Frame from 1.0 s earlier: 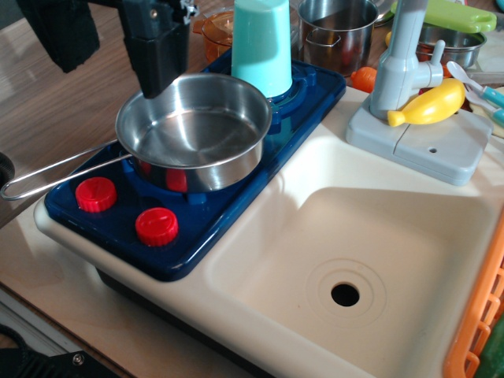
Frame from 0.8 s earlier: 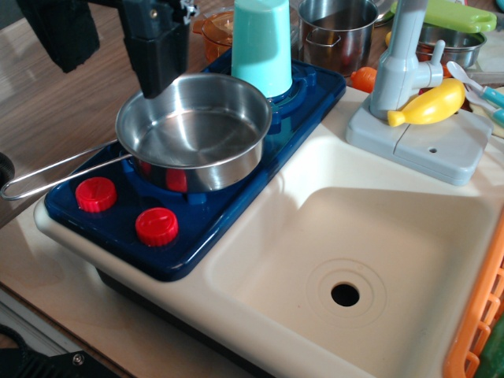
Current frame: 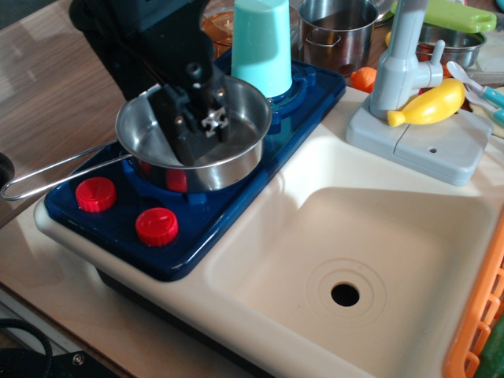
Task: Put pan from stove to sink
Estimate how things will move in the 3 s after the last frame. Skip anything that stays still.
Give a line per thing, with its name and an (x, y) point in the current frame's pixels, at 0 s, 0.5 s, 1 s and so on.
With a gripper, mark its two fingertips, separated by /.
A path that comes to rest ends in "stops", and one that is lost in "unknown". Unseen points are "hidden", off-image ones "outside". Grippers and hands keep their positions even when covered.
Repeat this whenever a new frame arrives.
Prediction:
steel pan: (189, 134) (189, 134) (189, 134) (189, 135) (207, 151) (270, 165) (324, 191)
black robot gripper: (134, 104)/(189, 165) (179, 120)/(232, 175) (199, 144)/(254, 188) (218, 174)/(244, 198) (252, 180)/(275, 201) (321, 191)/(347, 209) (373, 210)/(405, 226)

